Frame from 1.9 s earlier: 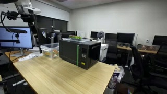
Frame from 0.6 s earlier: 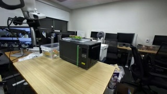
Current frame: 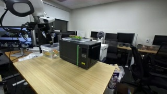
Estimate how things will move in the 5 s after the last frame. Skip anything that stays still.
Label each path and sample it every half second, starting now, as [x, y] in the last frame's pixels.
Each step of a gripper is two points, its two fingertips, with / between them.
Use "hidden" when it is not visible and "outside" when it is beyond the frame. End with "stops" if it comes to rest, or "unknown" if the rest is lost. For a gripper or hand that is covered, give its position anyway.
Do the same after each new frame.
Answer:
black microwave door: [69, 52] [69, 52] [69, 52] [69, 52] [69, 52] [69, 52] [68, 53] [67, 54] [67, 54] [67, 54] [62, 55]
gripper: [51, 45]/[49, 41] [68, 46]/[63, 43] [78, 46]/[72, 45] [83, 48]/[77, 46] [81, 49]/[79, 48] [80, 48]/[79, 48] [76, 49]/[75, 49] [71, 48]/[69, 47] [72, 40]/[68, 39] [82, 47]/[81, 45] [72, 47]/[72, 46]

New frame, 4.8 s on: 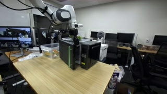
black microwave door: [66, 54] [56, 56] [48, 55] [46, 55] stops
gripper: [78, 49]/[77, 48] [61, 43]/[61, 43] [52, 41]/[52, 41] [54, 44]/[54, 44] [60, 42]/[59, 42] [68, 37]/[64, 34] [69, 32]/[62, 30] [69, 34]/[61, 33] [69, 33]/[62, 32] [71, 31]/[64, 30] [69, 33]/[62, 31]

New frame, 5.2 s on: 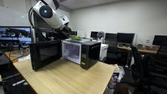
gripper: [69, 33]/[61, 31] [73, 27]/[65, 28] [74, 29]/[67, 31] [76, 28]/[69, 31] [74, 33]/[67, 36] [76, 31]/[69, 34] [75, 31]/[68, 35] [76, 30]/[70, 35] [76, 34]/[70, 38] [75, 36]/[71, 38] [73, 37]/[72, 38]

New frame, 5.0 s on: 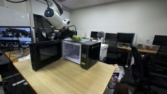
gripper: [73, 37]/[72, 38] [70, 35]/[70, 35] [69, 35]/[69, 35] [67, 33]/[65, 33] [65, 32]/[57, 34] [67, 25]/[60, 29] [68, 13]/[62, 19] [70, 20]/[63, 26] [70, 25]/[64, 30] [72, 29]/[66, 35] [72, 31]/[67, 36]

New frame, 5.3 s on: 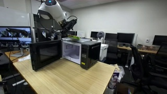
gripper: [72, 30]/[67, 35] [73, 30]/[68, 36] [73, 34]/[70, 36] [72, 37]/[72, 37] [72, 36]/[69, 38] [73, 35]/[67, 40] [71, 32]/[65, 38] [72, 35]/[66, 40] [74, 36]/[70, 39] [75, 36]/[73, 38] [76, 33]/[74, 34]

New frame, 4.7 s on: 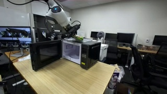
green snack packet: [78, 38] [77, 36] [75, 34] [72, 37] [70, 38] [69, 39] [67, 40] [66, 42] [65, 43] [64, 45] [63, 45]
clear plastic lid: [78, 40] [78, 40] [78, 40] [78, 40] [77, 40] [76, 40] [75, 40] [69, 49] [60, 71] [54, 83] [54, 83]
gripper: [75, 36]/[73, 38] [76, 31]/[74, 33] [74, 31]/[72, 32] [70, 33]/[68, 34] [68, 33]/[65, 35] [66, 34]/[64, 36] [65, 36]/[62, 37] [64, 38]/[61, 39] [63, 38]/[61, 39] [63, 41]/[60, 42] [60, 42]/[58, 43]

